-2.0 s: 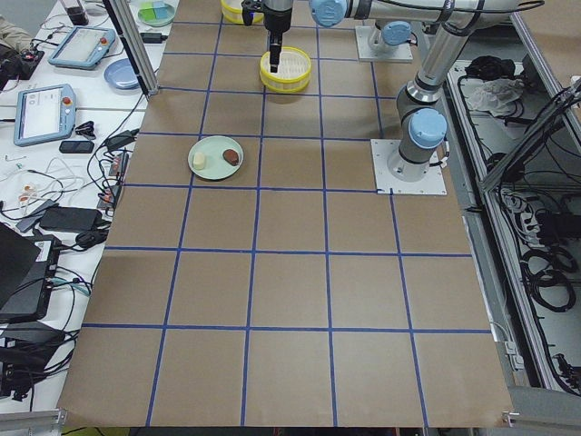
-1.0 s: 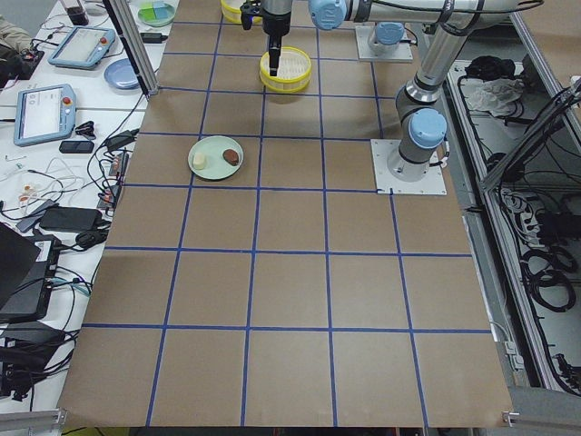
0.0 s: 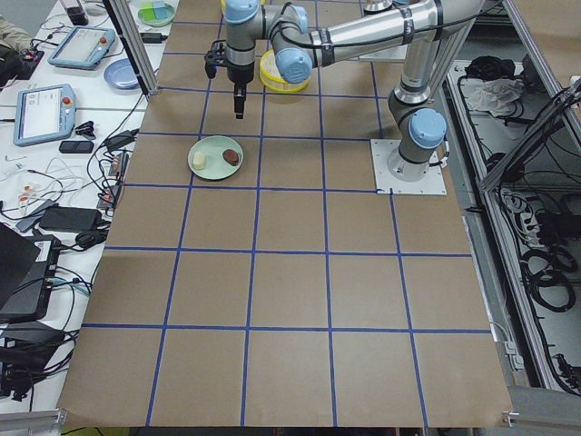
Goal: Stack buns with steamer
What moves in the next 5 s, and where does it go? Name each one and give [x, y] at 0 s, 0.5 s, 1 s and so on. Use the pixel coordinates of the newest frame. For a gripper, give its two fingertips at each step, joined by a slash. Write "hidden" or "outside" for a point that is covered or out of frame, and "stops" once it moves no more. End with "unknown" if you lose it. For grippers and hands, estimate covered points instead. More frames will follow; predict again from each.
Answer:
cream bun: [199, 161] [199, 161] [199, 161] [199, 161] [199, 161] [207, 134] [219, 99] [249, 67] [263, 67] [277, 66] [284, 66]
yellow steamer basket: [243, 6] [243, 6] [243, 6] [247, 6] [254, 6] [255, 3] [254, 0] hidden hidden hidden [271, 14]
robot's left gripper: [240, 118]/[242, 99] [214, 147]/[216, 128] [202, 163]/[205, 144] [200, 169]/[203, 151] [201, 166]/[202, 158] [204, 152]/[204, 148] [221, 103]/[221, 101] [257, 67]/[257, 65] [283, 63]/[282, 61] [289, 70]/[286, 55] [270, 76]/[266, 58]
robot's right gripper: outside outside outside outside outside outside outside outside outside outside [283, 1]/[283, 0]

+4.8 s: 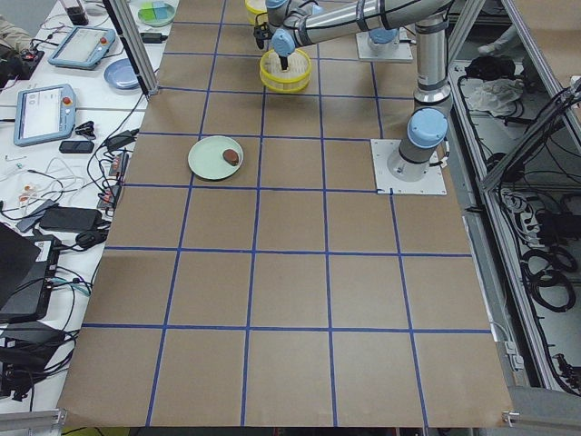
brown bun: [231, 157] [231, 157] [231, 157] [231, 157] [231, 157] [229, 156] [228, 155] [227, 143] [226, 128] [224, 114] [248, 82]
yellow steamer basket: [268, 7] [274, 21] [279, 35] [281, 44] [283, 51] [284, 52] [286, 53] stops
robot's left gripper: [282, 70]/[279, 53] [256, 90]/[253, 73] [241, 133]/[240, 115] [238, 159]/[237, 141] [232, 164]/[238, 145] [233, 165]/[241, 147] [235, 161]/[238, 154] [234, 157]/[234, 155] [232, 151]/[232, 149] [232, 117]/[232, 115] [257, 66]/[256, 64]
robot's right gripper: outside [285, 9]/[286, 8] [290, 23]/[291, 22] [294, 32]/[295, 30] [296, 36]/[297, 35] [297, 38]/[298, 37] [299, 39]/[300, 37] [300, 40]/[301, 38] [302, 43]/[308, 32] [295, 39]/[304, 24] [275, 17]/[285, 6]

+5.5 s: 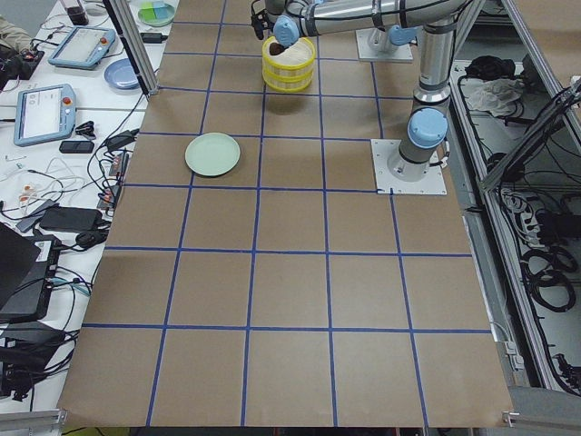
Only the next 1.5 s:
brown bun: [277, 48] [284, 49] [291, 51] [297, 54]
robot's left gripper: [282, 51]/[281, 49] [295, 52]/[294, 48] [286, 56]/[282, 40] [263, 65]/[262, 47]

